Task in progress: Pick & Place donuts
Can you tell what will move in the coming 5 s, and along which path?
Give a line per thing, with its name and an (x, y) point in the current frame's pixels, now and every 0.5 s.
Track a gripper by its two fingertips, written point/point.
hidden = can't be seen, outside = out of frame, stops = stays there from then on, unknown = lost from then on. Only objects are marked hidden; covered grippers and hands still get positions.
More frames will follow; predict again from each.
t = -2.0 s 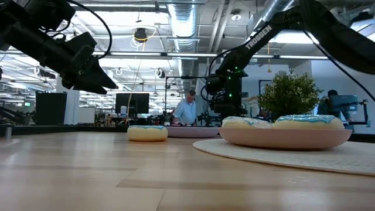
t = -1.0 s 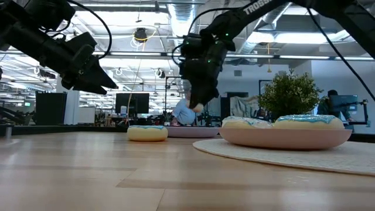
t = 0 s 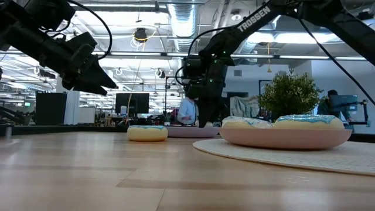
large blue-frosted donut: (147, 134) (147, 134) (147, 134) (147, 134) (147, 134) (147, 134) (147, 134) (147, 134) (147, 134) (147, 134) (153, 128)
robot's left gripper: (108, 93)/(116, 87) (108, 93)/(116, 87) (108, 93)/(116, 87) (108, 93)/(116, 87) (108, 93)/(116, 87) (108, 93)/(117, 86) (109, 92)/(118, 84) (138, 94)/(144, 93) (147, 127)/(150, 133) (147, 133)/(149, 136) (150, 131)/(152, 133)
robot's right gripper: (202, 127)/(206, 128) (198, 126)/(203, 128) (198, 126)/(204, 128) (202, 111)/(210, 116) (226, 79)/(232, 88) (269, 74)/(274, 87) (287, 103)/(292, 114) (275, 95)/(276, 102) (282, 91)/(280, 100) stops

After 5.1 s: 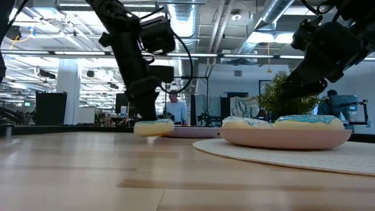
large blue-frosted donut: (154, 127) (199, 88) (227, 80) (245, 92) (263, 104) (270, 109) stops
robot's left gripper: (153, 128)/(156, 129) (191, 92)/(194, 89) (246, 82)/(250, 78) (264, 112)/(270, 110) (262, 109)/(270, 106) (248, 75)/(254, 69) (190, 69)/(191, 66) (135, 47)/(135, 47) (129, 54)/(129, 54) (124, 60)/(124, 60) (124, 60)/(124, 60)
robot's right gripper: (282, 90)/(279, 100) (287, 87)/(283, 97) (298, 73)/(292, 86) (300, 70)/(293, 84) (300, 70)/(293, 84) (300, 70)/(293, 84) (297, 76)/(292, 88) (277, 86)/(283, 93) (269, 79)/(268, 85) (286, 80)/(286, 80) (294, 61)/(294, 61)

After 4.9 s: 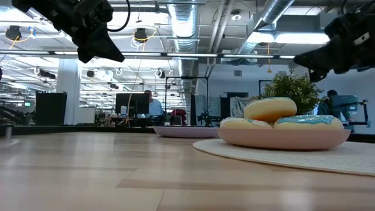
robot's left gripper: (124, 60)/(125, 60) (124, 60)/(124, 60) (124, 60)/(124, 60) (124, 61)/(124, 61) (124, 61)/(124, 61) (123, 62)/(123, 61) (139, 85)/(132, 78) (99, 78)/(82, 70) outside outside outside
robot's right gripper: (294, 62)/(294, 62) (304, 67)/(304, 67) (309, 73)/(309, 73) (309, 73)/(309, 73) (311, 74)/(311, 74) (310, 70)/(310, 70) stops

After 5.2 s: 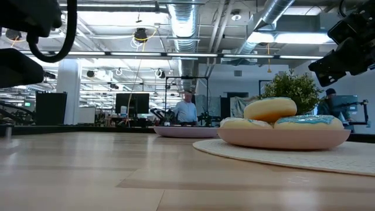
small chocolate-frosted donut: hidden hidden (118, 97) (150, 106) (183, 116) (184, 123) (184, 129) hidden hidden hidden hidden
robot's left gripper: outside outside (88, 104)/(82, 101) (172, 100)/(175, 98) (186, 117)/(188, 117) (186, 127)/(188, 127) (184, 127)/(188, 127) (184, 107)/(189, 105) (167, 95)/(167, 94) (122, 64)/(122, 64) (79, 34)/(79, 34)

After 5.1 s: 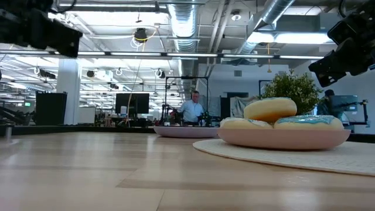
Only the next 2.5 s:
robot's left gripper: (81, 34)/(81, 34) (89, 42)/(89, 42) (92, 49)/(92, 49) stops

